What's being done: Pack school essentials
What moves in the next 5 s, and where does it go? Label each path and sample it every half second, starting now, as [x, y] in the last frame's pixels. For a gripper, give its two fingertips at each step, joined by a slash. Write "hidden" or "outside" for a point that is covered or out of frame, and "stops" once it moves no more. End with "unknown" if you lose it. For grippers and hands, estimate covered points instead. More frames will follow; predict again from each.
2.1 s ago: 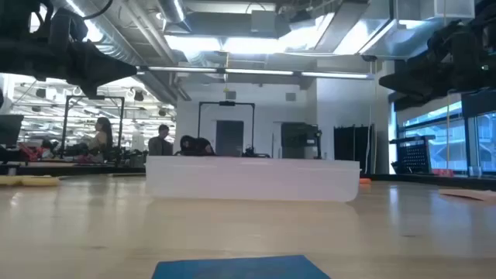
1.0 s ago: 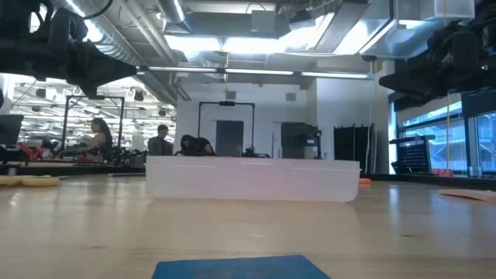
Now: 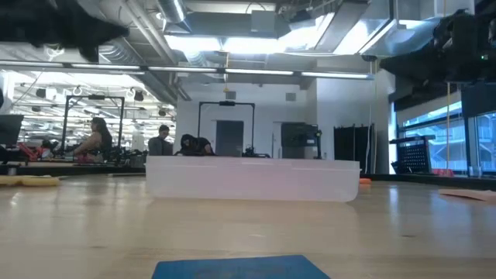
robot's left gripper: [129, 30]/[129, 30] [138, 6]/[138, 6] [139, 37]/[139, 37] [132, 46]/[132, 46] [105, 60]/[105, 60] [88, 68]/[88, 68] [80, 74]/[80, 74] [81, 74]/[81, 74] [81, 74]/[81, 74] [85, 75]/[85, 75] [87, 76]/[87, 76]
robot's right gripper: [381, 62]/[380, 64] [387, 32]/[387, 33] [381, 17]/[380, 19] [360, 24]/[359, 25] [351, 33]/[350, 34] [351, 32]/[350, 34] [351, 32]/[350, 34] [351, 32]/[350, 34] [341, 33]/[340, 34] [351, 12]/[349, 13] [351, 12]/[349, 13]

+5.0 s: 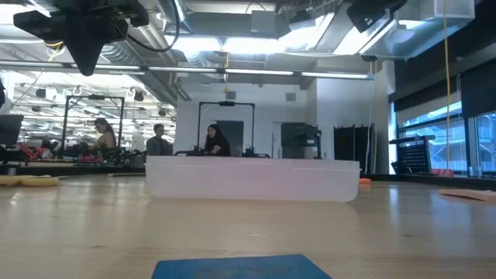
yellow-handled scissors: [34, 180] [34, 180] [34, 180] [34, 180] [34, 180] [34, 180] [34, 180] [34, 180] [35, 180] [36, 180] [47, 180]
robot's left gripper: [87, 76]/[87, 76] [72, 76]/[72, 76] [64, 77]/[78, 77] [62, 90]/[90, 93] [46, 127]/[79, 129] [45, 167]/[79, 167] [42, 180]/[75, 180] [47, 185]/[80, 183] [45, 185]/[77, 184] [49, 185]/[67, 185] [57, 185]/[59, 185]

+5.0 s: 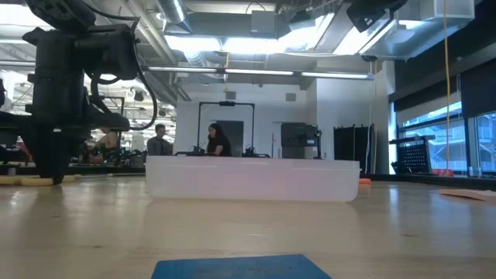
yellow-handled scissors: [47, 180] [52, 180] [90, 158] [137, 131] [184, 103] [231, 112] [242, 126] [238, 138] [238, 163] [244, 172] hidden
robot's left gripper: [57, 185]/[59, 185] [52, 185]/[53, 185] [72, 168]/[73, 167] [98, 121]/[98, 121] [153, 95]/[153, 94] [208, 109]/[208, 108] [206, 131]/[206, 130] [200, 143]/[200, 143] [186, 171]/[185, 171] [192, 172]/[192, 172] [192, 173]/[191, 172]
robot's right gripper: [351, 11]/[349, 13] [351, 11]/[349, 13] [351, 11]/[349, 13] [351, 11]/[349, 13] [354, 10]/[353, 12] [379, 2]/[377, 5] [382, 8]/[380, 10] stops

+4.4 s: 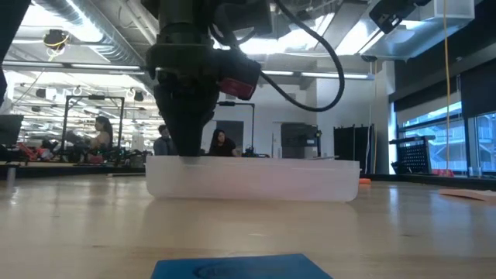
robot's left gripper: [191, 172]/[191, 172] [192, 173]/[191, 172] [194, 114]/[197, 110] [119, 35]/[126, 27] outside outside outside outside outside outside outside
robot's right gripper: [381, 8]/[380, 10] [381, 8]/[380, 10] [381, 8]/[379, 10] [383, 5]/[381, 7] outside outside outside outside outside/[394, 1] stops

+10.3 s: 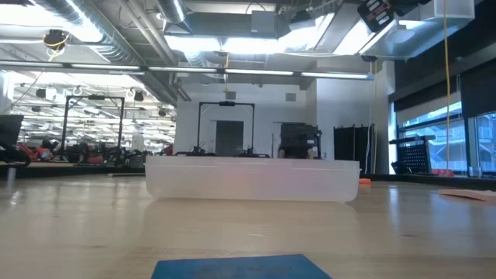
yellow and green crayon box: hidden hidden hidden hidden hidden hidden hidden [25, 121] [66, 115] [134, 105] [203, 96]
robot's left gripper: outside outside outside outside outside outside outside outside [45, 111]/[64, 76] [162, 106]/[166, 80] [225, 102]/[227, 83]
robot's right gripper: outside/[394, 1] outside/[394, 1] outside/[394, 1] outside/[394, 1] outside/[394, 1] outside/[394, 1] outside/[394, 1] outside/[393, 0] outside/[393, 0] outside outside

